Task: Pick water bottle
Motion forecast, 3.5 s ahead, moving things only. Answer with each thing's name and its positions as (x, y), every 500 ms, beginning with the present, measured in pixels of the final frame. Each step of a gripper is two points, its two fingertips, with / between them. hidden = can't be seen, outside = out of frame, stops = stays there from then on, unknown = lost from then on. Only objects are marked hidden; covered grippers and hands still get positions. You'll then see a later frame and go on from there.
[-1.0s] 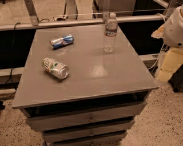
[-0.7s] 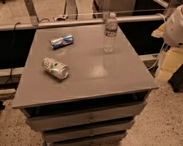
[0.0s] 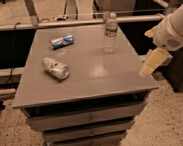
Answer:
clear plastic water bottle: (110, 34) (110, 34) (110, 34) (110, 34) (110, 34) (106, 34) (105, 33) (108, 33)
robot gripper: (142, 75)/(145, 34) (129, 64)/(139, 31) (118, 55)/(134, 28) (110, 52)/(127, 28) (101, 48)/(118, 28) (99, 43)/(109, 31) (102, 40)/(107, 32) (105, 39)/(109, 32)

